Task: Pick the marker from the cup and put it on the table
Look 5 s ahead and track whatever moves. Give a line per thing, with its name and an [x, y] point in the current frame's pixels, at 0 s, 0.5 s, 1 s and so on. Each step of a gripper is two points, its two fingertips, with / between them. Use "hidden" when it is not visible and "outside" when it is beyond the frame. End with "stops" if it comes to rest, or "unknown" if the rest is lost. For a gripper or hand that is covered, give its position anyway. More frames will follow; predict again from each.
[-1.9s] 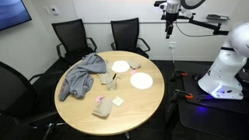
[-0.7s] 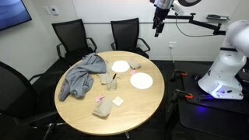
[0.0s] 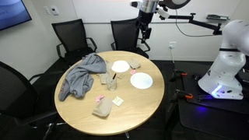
grey marker with black cap: [112, 80] [112, 80] [112, 80] [112, 80] [112, 80] [112, 80] [112, 80] [112, 81] [111, 80] [109, 77] [111, 68]
gripper: [137, 35]/[142, 43] [127, 44]/[135, 52] [119, 54]/[128, 61] [115, 60]/[123, 67] [115, 64]/[123, 71] [114, 68]/[121, 74] [113, 71]/[118, 76] [112, 73]/[116, 77] [113, 74]/[115, 75] [112, 72]/[113, 74] [113, 61]/[114, 62]

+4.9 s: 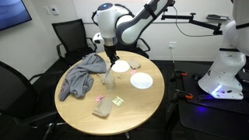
grey marker with black cap: [109, 70] [121, 60] [131, 61] [132, 65] [133, 72] [130, 68] [128, 70] [129, 74] [129, 73] [130, 74] [131, 80]
gripper: [112, 62]/[113, 64] [124, 52]/[125, 53] [135, 54]/[136, 55] [137, 59]/[138, 60] [137, 65]/[138, 66] [135, 63]/[136, 65] [134, 65]/[135, 67] [135, 69]/[136, 71] [135, 69]/[135, 71] [136, 72]/[136, 74] [138, 79]/[138, 81]

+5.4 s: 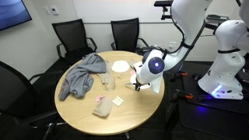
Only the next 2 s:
gripper: [137, 83]/[136, 85] [136, 85]/[134, 91] [134, 80]/[131, 91] [137, 73]/[135, 85] [140, 64]/[139, 75]

